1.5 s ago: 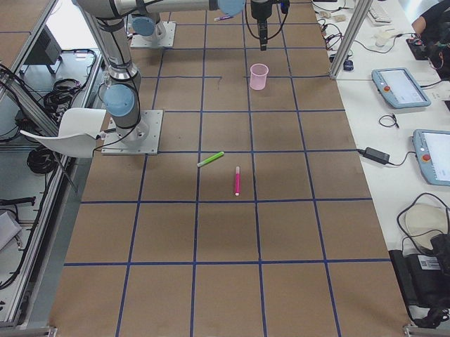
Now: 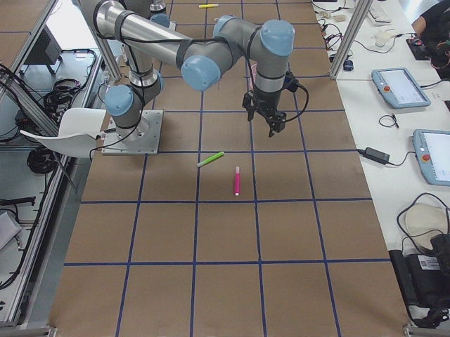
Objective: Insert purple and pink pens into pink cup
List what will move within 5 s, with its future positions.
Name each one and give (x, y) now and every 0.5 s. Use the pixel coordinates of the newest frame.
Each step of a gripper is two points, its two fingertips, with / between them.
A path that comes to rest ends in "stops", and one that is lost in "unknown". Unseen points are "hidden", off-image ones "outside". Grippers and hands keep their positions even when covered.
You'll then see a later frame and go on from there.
pink pen: (237, 181) (237, 181) hidden hidden (237, 181) (237, 181) (237, 181) hidden hidden hidden (260, 117)
robot's left gripper: outside outside (229, 1)/(236, 7) (230, 6)/(235, 11) (230, 7)/(235, 13) (230, 9)/(235, 15) (230, 12)/(233, 15) (231, 14)/(232, 15) (232, 12)/(233, 13) (233, 9)/(235, 10) (237, 4)/(238, 5)
robot's right gripper: (252, 119)/(270, 134) (250, 165)/(273, 175) (242, 185)/(263, 190) (233, 185)/(253, 187) (230, 187)/(249, 187) (228, 189)/(246, 188) (232, 188)/(241, 188) (234, 188)/(240, 188) (238, 187)/(241, 186) (248, 165)/(252, 165) (259, 114)/(263, 114)

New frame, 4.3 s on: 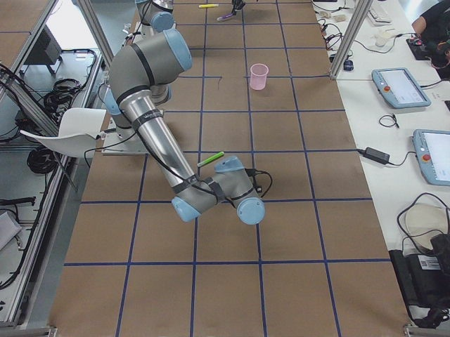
pink pen: hidden (259, 126) (261, 102) (262, 74) (263, 60) (262, 64) (259, 69) (257, 74) stops
robot's left gripper: (233, 10)/(234, 11) (235, 6)/(237, 8) (238, 0)/(239, 1) outside outside outside outside outside outside (261, 19)/(262, 21) (265, 30)/(266, 32)
robot's right gripper: (242, 180)/(245, 180) (256, 137)/(260, 137) (261, 93)/(265, 94) (261, 64)/(265, 65) (259, 54)/(263, 54) (259, 58)/(262, 59) (257, 66)/(261, 67) (259, 55)/(276, 58) (270, 54)/(288, 62) (261, 53)/(268, 66) (257, 41)/(258, 55)

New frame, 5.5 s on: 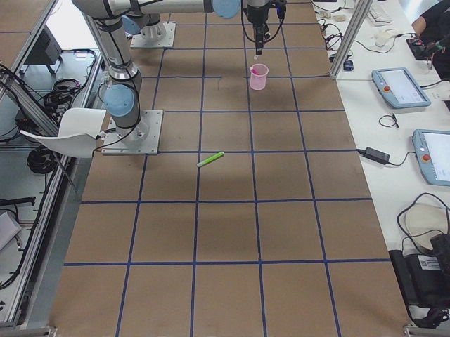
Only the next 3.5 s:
purple pen: (259, 50) (260, 53) (261, 57) (261, 62) (261, 68) (261, 74) stops
robot's left gripper: (268, 38)/(269, 39) (269, 42)/(270, 43) (269, 45)/(270, 46) (268, 48)/(269, 50) (266, 50)/(268, 52) (266, 39)/(270, 48) (262, 14)/(265, 25) outside

